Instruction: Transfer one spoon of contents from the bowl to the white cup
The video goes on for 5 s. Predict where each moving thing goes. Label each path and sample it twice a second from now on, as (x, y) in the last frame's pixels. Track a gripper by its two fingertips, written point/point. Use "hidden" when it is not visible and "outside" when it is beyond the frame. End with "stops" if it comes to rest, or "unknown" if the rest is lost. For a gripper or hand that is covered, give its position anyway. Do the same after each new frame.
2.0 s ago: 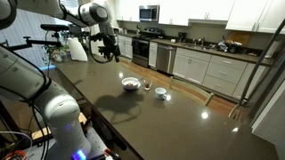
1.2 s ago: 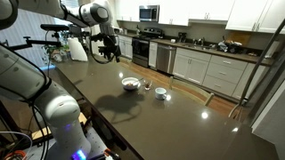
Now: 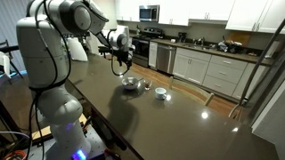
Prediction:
gripper: (128, 70)/(121, 67) (133, 74)/(127, 69) (136, 75)/(130, 70) (137, 75)/(131, 71) (136, 76)/(130, 72) (140, 76)/(134, 72) (143, 76)/(137, 72) (146, 77)/(140, 73) (144, 78)/(138, 75) stops

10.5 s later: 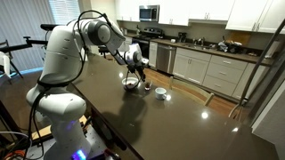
gripper: (144, 82)/(143, 81) (144, 83)/(143, 81) (143, 84)/(142, 82) (144, 83)/(143, 80) (143, 81)/(142, 79) (141, 83)/(140, 80) (139, 86)/(138, 83) (139, 86)/(138, 84) (140, 86)/(139, 84) stops

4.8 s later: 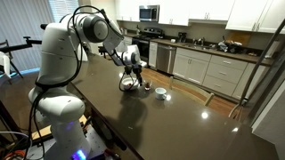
metal spoon: (136, 84) (138, 85) (136, 86) (135, 85) (133, 85) (132, 84) (133, 84) (133, 84) (133, 84) (132, 83) (130, 83)
gripper: (141, 86)/(140, 84) (143, 87)/(142, 84) (141, 89)/(140, 87) (140, 89)/(139, 87) (138, 89)/(137, 87) (135, 91)/(135, 89) (137, 90)/(136, 88) (140, 85)/(139, 83) (137, 85)/(137, 82) (135, 86)/(135, 80) (132, 85)/(133, 78)

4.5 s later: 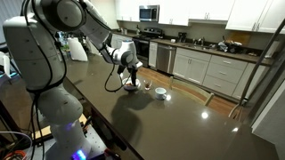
gripper: (135, 86)/(135, 80) (131, 85)/(133, 77) (129, 88)/(132, 81) (129, 86)/(132, 78) (128, 88)/(131, 80) (127, 87)/(131, 79) (128, 87)/(131, 79) (129, 89)/(131, 80) (131, 88)/(133, 79) (131, 88)/(133, 79) (133, 86)/(133, 77)

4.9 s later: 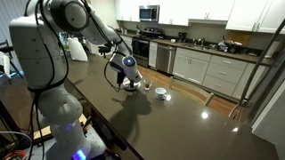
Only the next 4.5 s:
gripper: (132, 86)/(133, 77) (133, 87)/(133, 78) (133, 86)/(133, 80) (132, 87)/(132, 81) (132, 91)/(132, 81) (133, 91)/(132, 82) (137, 90)/(135, 81) stops

